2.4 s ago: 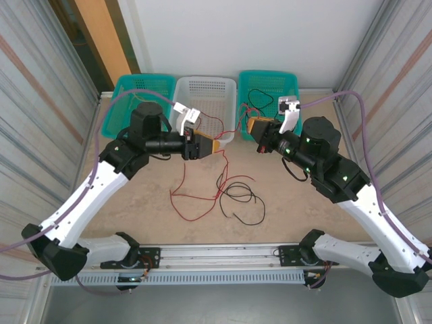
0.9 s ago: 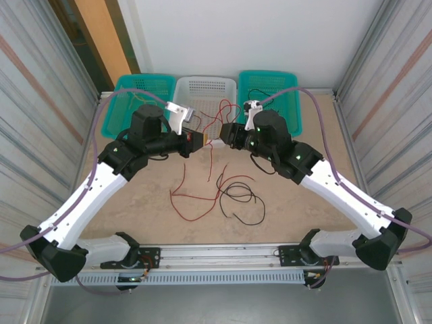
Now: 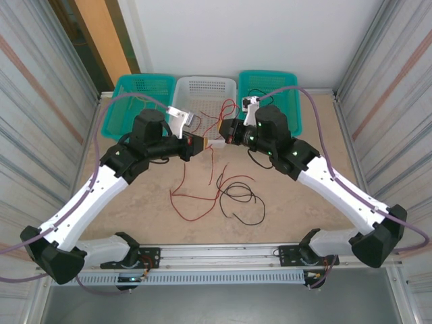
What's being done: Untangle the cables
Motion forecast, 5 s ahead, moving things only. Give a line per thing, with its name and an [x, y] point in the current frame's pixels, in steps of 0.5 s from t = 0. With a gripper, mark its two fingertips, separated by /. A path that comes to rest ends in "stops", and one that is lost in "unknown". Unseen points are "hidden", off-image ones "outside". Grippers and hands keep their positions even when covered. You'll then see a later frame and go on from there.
red cable: [219, 132] [216, 128] [212, 125] [209, 122] [209, 125] [208, 128] [208, 132] [207, 107] [210, 111] [209, 121] [206, 117]
robot's left gripper: [206, 141]/[207, 141] [188, 140]/[189, 140] [177, 133]/[178, 133] [174, 116]/[174, 116] [186, 118]/[186, 118] [189, 113]/[190, 113] [197, 100]/[197, 100] [187, 78]/[187, 78] [188, 81]/[197, 77] [178, 94]/[195, 88] [175, 168]/[190, 168]
robot's right gripper: [219, 124]/[220, 124] [239, 128]/[239, 128] [253, 146]/[254, 146] [251, 151]/[261, 153] [245, 125]/[258, 125] [235, 132]/[238, 132] [212, 141]/[212, 141] [245, 139]/[257, 139] [268, 154]/[281, 156] [259, 158]/[272, 159] [240, 163]/[252, 162]

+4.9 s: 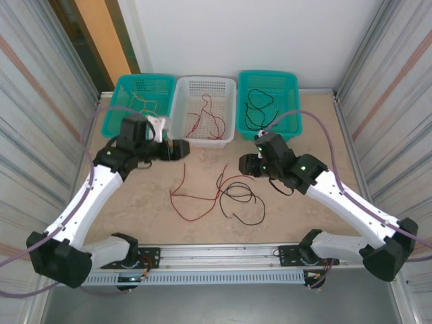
red cable: [197, 187] [197, 187] [198, 186] [202, 183] [203, 182] [203, 182] [204, 181] [205, 182] [206, 176] [210, 150] [216, 150]
red cable: [210, 199] [210, 199] [210, 199] [210, 199] [210, 199] [210, 199] [210, 199] [210, 199] [207, 197] [195, 190] [201, 196]
robot's left gripper: [174, 147]/[190, 147] [180, 203]/[195, 204] [180, 201]/[194, 195] [187, 185]/[188, 185] [189, 149]/[194, 148] [179, 185]/[190, 179] [181, 185]/[190, 178] [180, 184]/[187, 178] [185, 175]/[185, 174] [199, 135]/[200, 135] [202, 126]/[203, 126]
robot's right gripper: [243, 163]/[255, 163] [234, 158]/[246, 158] [237, 161]/[249, 161] [237, 161]/[249, 161] [233, 160]/[244, 160] [226, 160]/[238, 159] [230, 159]/[242, 158] [232, 160]/[244, 159] [231, 160]/[244, 159] [214, 162]/[226, 158] [202, 150]/[212, 147]

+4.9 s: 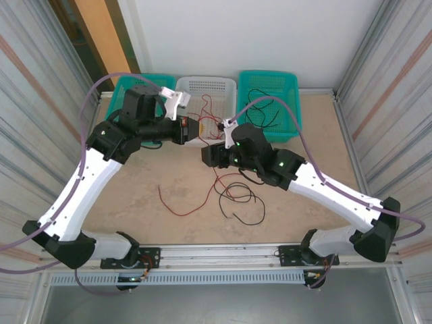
red cable: [217, 152] [214, 142] [199, 140] [195, 133] [197, 122] [200, 112] [196, 120] stops
robot's left gripper: [202, 128]/[203, 128] [196, 116]/[197, 116] [165, 107]/[166, 107] [164, 107]/[164, 107] [170, 53]/[170, 52] [166, 68]/[184, 63] [145, 114]/[164, 111] [159, 191]/[167, 188] [168, 212]/[177, 208] [168, 214]/[176, 210] [170, 211]/[172, 211]
robot's right gripper: [203, 150]/[214, 147] [205, 160]/[212, 158] [208, 167]/[208, 167] [217, 171]/[232, 164] [259, 164]/[275, 163] [261, 166]/[277, 165] [242, 169]/[258, 167] [218, 168]/[231, 165] [227, 158]/[241, 158] [234, 159]/[248, 159] [237, 157]/[251, 157]

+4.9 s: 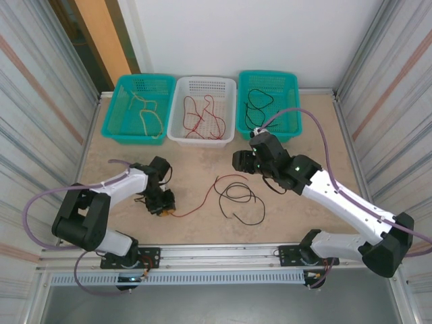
red cable: [201, 196] [205, 172] [204, 156] [203, 149] [214, 127] [219, 113] [216, 113] [211, 127] [210, 126] [204, 89] [203, 96]
robot's left gripper: [169, 213]/[173, 212] [174, 179]/[175, 179] [187, 128]/[188, 128] [191, 130]/[192, 131] [175, 132]/[185, 135] [198, 146]/[207, 152] [208, 148]/[208, 148] [197, 165]/[197, 165] [195, 163]/[195, 164] [188, 84]/[189, 84] [179, 96]/[189, 92]
robot's right gripper: [237, 157]/[251, 157] [229, 158]/[244, 157] [200, 154]/[214, 148] [194, 151]/[198, 148] [205, 133]/[205, 133] [207, 115]/[207, 115] [203, 116]/[203, 116] [205, 112]/[213, 113] [228, 103]/[236, 105] [264, 145]/[276, 146] [266, 155]/[278, 158]

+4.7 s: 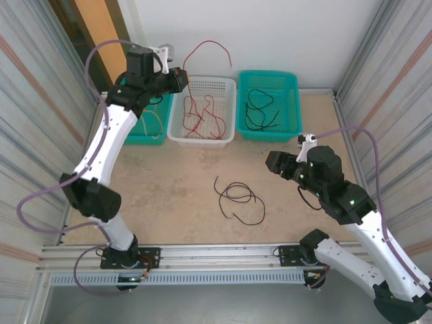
red cable: [201, 72] [204, 112] stops
black cable: [235, 194] [235, 194] [235, 194] [234, 196] [233, 196] [232, 192] [227, 169] [222, 147] [217, 144] [215, 143] [242, 114]
black cable: [244, 203] [244, 203] [244, 203] [249, 207] [249, 207] [246, 205] [231, 176] [229, 166] [217, 176] [213, 183] [213, 188]
robot's left gripper: [187, 77]/[187, 77] [174, 114]/[185, 110] [161, 161]/[171, 159] [167, 168]/[176, 166] [168, 168]/[176, 166] [170, 170]/[178, 168] [179, 172]/[187, 170] [194, 161]/[203, 159] [201, 155]/[207, 151] [206, 155]/[207, 154] [196, 164]/[203, 161]
robot's right gripper: [269, 154]/[281, 156] [258, 157]/[270, 159] [233, 186]/[248, 184] [239, 201]/[249, 196] [235, 205]/[248, 196] [240, 197]/[240, 197] [236, 154]/[236, 154] [228, 136]/[228, 136] [221, 134]/[221, 134] [220, 131]/[220, 131] [244, 104]/[244, 104]

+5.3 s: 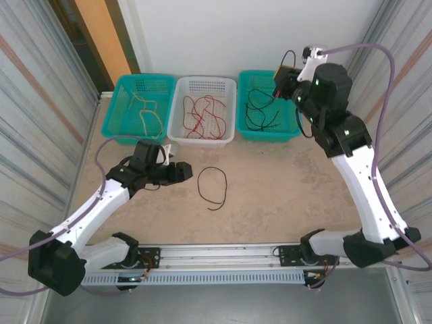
black cable: [282, 80] [267, 119] stops
black cable: [213, 188] [213, 188] [213, 185] [213, 182] [217, 162] [210, 160] [206, 159] [209, 158] [212, 156] [238, 126] [259, 113]
robot's left gripper: [184, 176]/[193, 173] [180, 184]/[193, 180] [193, 180]/[203, 177] [199, 181]/[203, 180] [203, 157]/[203, 157] [200, 149]/[200, 149] [195, 154]/[195, 154] [199, 149]/[199, 149] [192, 146]/[192, 146] [185, 164]/[192, 165] [176, 164]/[187, 166]
robot's right gripper: [281, 68]/[281, 68] [278, 79]/[294, 85] [242, 143]/[257, 143] [233, 165]/[248, 165] [232, 159]/[249, 158] [233, 156]/[237, 156] [231, 156]/[240, 155] [221, 154]/[227, 153] [229, 146]/[230, 146] [245, 140]/[245, 139] [288, 82]/[291, 83]

